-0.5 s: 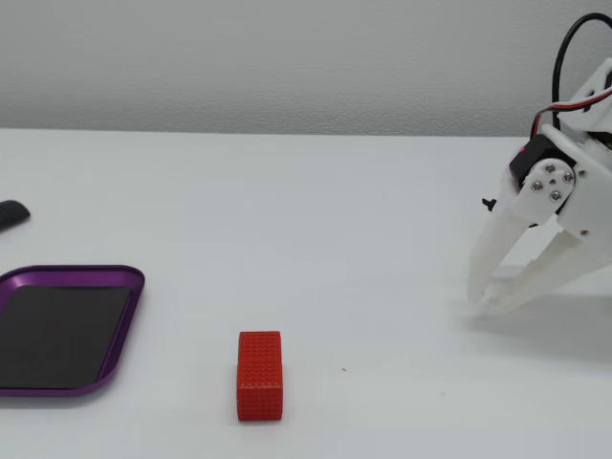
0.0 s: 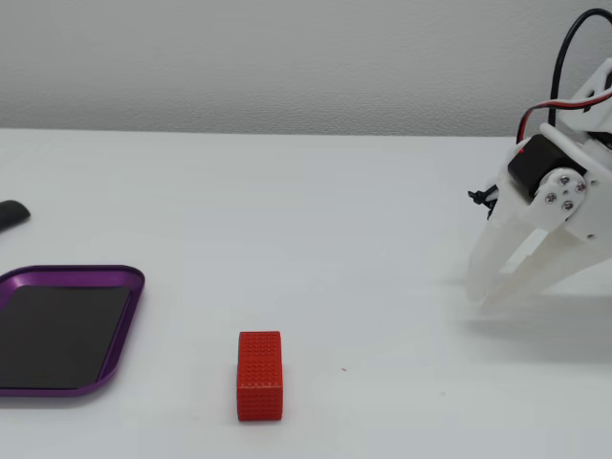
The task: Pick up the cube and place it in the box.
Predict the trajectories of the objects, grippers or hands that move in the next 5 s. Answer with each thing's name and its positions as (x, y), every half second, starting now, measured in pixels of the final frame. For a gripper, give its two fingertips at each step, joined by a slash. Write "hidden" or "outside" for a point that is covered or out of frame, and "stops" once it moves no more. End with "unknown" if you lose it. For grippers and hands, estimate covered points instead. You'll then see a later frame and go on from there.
red block: (260, 376) (260, 376) (260, 376) (260, 376) (255, 377) (255, 331) (225, 213) (155, 178) (116, 237) (94, 255) (50, 301)
white robot gripper: (473, 299)/(484, 310) (376, 306)/(423, 317) (279, 313)/(361, 324) (217, 331)/(308, 346) (204, 355)/(287, 368) (220, 332)/(291, 339) (187, 209)/(256, 221) (121, 166)/(183, 186) (86, 224)/(142, 242) (83, 217)/(137, 234) (86, 199)/(136, 217)

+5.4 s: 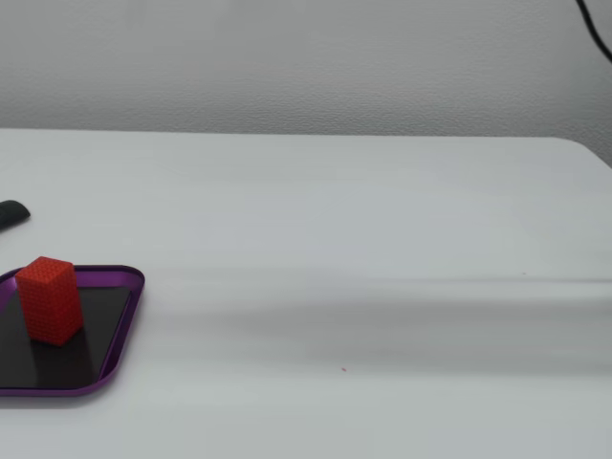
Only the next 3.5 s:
white robot gripper: outside outside (408, 232)/(459, 277) (444, 283)/(490, 310) (479, 301)/(491, 311) stops

